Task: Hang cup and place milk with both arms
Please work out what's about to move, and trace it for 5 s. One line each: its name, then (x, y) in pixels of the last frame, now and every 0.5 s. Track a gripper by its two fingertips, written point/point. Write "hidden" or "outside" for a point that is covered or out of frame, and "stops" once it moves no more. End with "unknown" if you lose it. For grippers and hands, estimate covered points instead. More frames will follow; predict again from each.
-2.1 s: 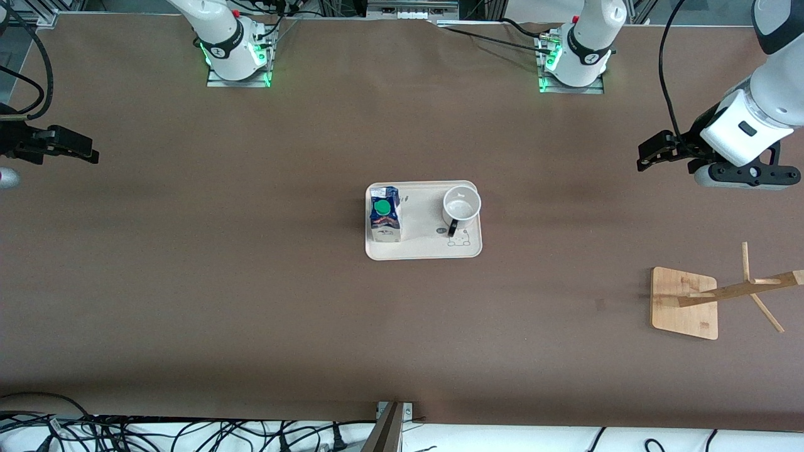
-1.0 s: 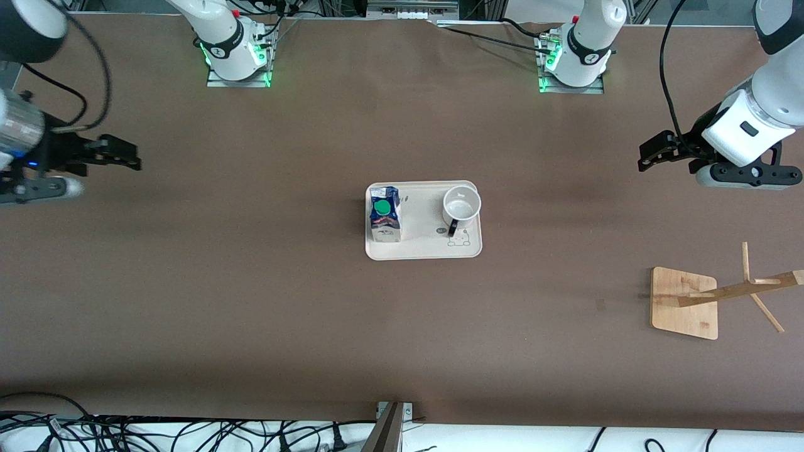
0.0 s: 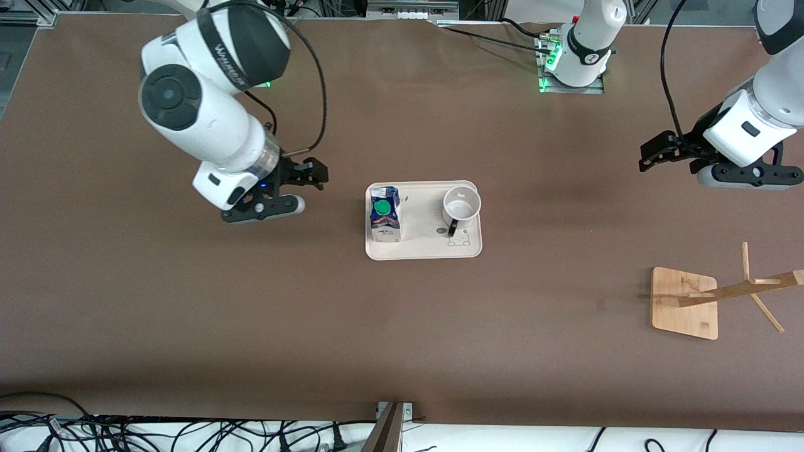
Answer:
robot's left gripper: (643, 167)/(689, 169) (647, 168)/(693, 170) (657, 177)/(704, 177) (655, 180)/(701, 181) stops
robot's right gripper: (275, 194)/(317, 187) (320, 189)/(361, 188) (353, 191)/(393, 193) (364, 195)/(402, 198) (364, 199)/(401, 202) (363, 203)/(399, 206) (364, 205)/(400, 208) (363, 208)/(399, 210) (374, 212)/(392, 213) (375, 212)/(393, 213) (369, 203)/(388, 204)

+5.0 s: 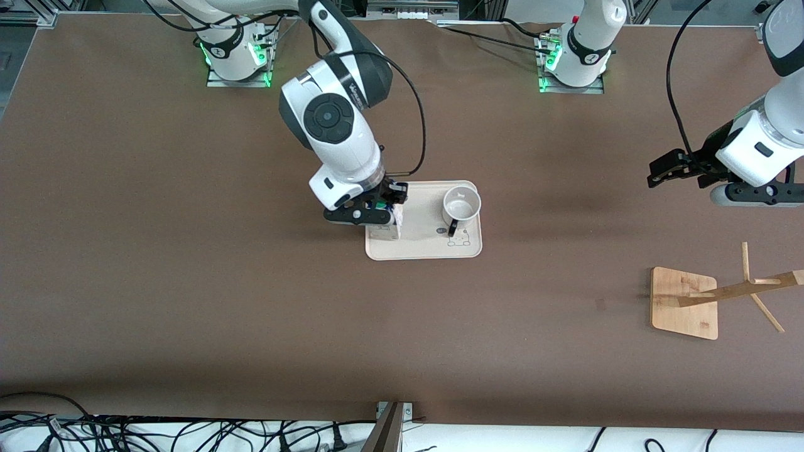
blue and white milk carton: (382, 213) (318, 214) (251, 221) (220, 221) (214, 221) stops
white smiley cup: (461, 207) (461, 207) (461, 207) (461, 207) (461, 207) (461, 207) (461, 207) (472, 213) (506, 230) (580, 248) (673, 260)
robot's left gripper: (651, 183)/(697, 183) (645, 185)/(691, 187) (599, 176)/(645, 181) (521, 166)/(564, 172) (445, 166)/(483, 172) (426, 181)/(460, 188) (432, 189)/(461, 196) (447, 195)/(452, 197) (461, 210)/(463, 210) (563, 230)/(566, 231) (665, 244)/(668, 244)
robot's right gripper: (371, 203)/(390, 205) (293, 206)/(314, 207) (225, 213)/(246, 212) (196, 219)/(214, 216) (194, 222)/(211, 221) (194, 225)/(212, 223) (181, 225)/(216, 222) (161, 213)/(199, 210) (129, 204)/(171, 201) (105, 202)/(150, 199) (69, 184)/(120, 180)

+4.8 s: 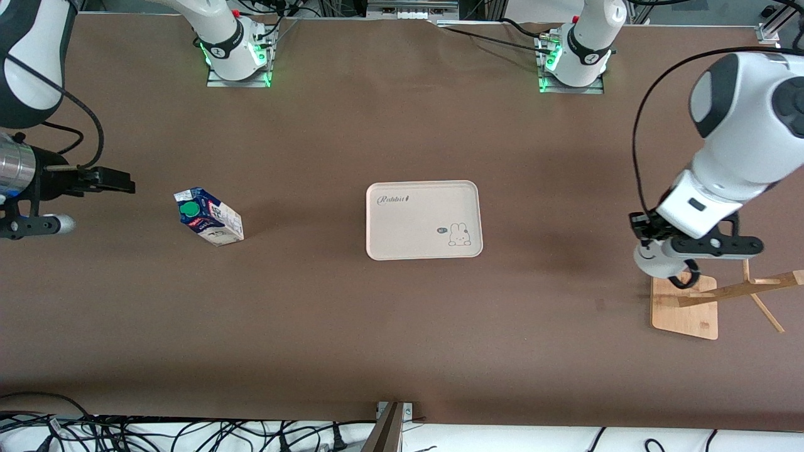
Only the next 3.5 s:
white smiley cup: (661, 259) (697, 262) (719, 262) (740, 263) (742, 301) (739, 295) (737, 289) (735, 286)
robot's left gripper: (639, 241)/(642, 241) (682, 245)/(685, 245) (703, 245)/(707, 245) (724, 246)/(728, 246) (712, 246)/(733, 250) (677, 220)/(727, 233) (668, 168)/(718, 181) (662, 165)/(710, 176)
robot's right gripper: (85, 192)/(132, 189) (36, 177)/(89, 173) (39, 172)/(89, 172) (41, 178)/(90, 176) (47, 174)/(96, 170) (55, 176)/(105, 171) (68, 177)/(120, 169) (65, 182)/(118, 174)

